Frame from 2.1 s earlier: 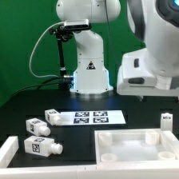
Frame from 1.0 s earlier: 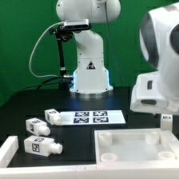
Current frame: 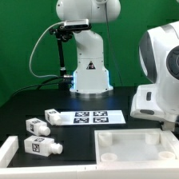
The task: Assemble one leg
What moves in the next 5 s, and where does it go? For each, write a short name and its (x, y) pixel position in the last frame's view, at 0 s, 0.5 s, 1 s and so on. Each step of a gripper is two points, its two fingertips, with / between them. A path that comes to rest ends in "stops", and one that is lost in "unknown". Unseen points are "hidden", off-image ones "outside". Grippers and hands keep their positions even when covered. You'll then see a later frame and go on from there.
white table leg with marker tags: (169, 123) (154, 102) (162, 99) (156, 101) (156, 108) (159, 119) (162, 125) (166, 130) (168, 135) (166, 136) (164, 136)
gripper: (164, 123)/(175, 124) (148, 100)/(159, 100) (159, 92)/(172, 91) (151, 95)/(164, 93) (149, 98)/(164, 95) (150, 103)/(166, 101) (156, 107)/(172, 105) (158, 114)/(173, 112) (160, 120)/(175, 118) (160, 122)/(174, 121) (152, 123)/outside

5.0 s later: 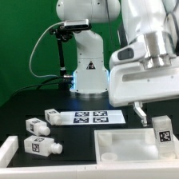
white table leg with marker tags: (164, 136) (164, 136) (168, 136) (167, 137) (167, 137) (167, 138) (167, 138) (166, 138) (165, 138) (166, 138) (168, 138)
gripper: (152, 123)/outside (151, 129)/outside (158, 127)/outside (161, 126)/(177, 126) (159, 126)/(170, 128) (152, 127)/(177, 128) (149, 129)/outside (155, 130)/(176, 126) (157, 128)/(172, 129) (160, 126)/(168, 129) (152, 128)/outside

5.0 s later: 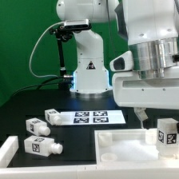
gripper: (152, 128)/outside (151, 129)/outside (151, 132)/(176, 130) (157, 131)/(172, 132) (167, 129)/(173, 133) (149, 130)/(174, 135) (143, 134)/(177, 134) (160, 132)/outside (162, 131)/(177, 132) (170, 130)/(177, 135) (157, 131)/outside

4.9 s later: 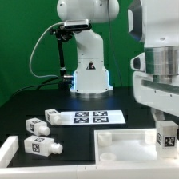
gripper: (165, 131)/(177, 136) (150, 132)/outside (156, 133)/outside (162, 133)/(176, 135) (170, 133)/(173, 139) (172, 133)/(172, 139) (164, 124)/outside (156, 125)/outside (150, 136)/outside (158, 136)/(172, 138) (160, 133)/(166, 139)

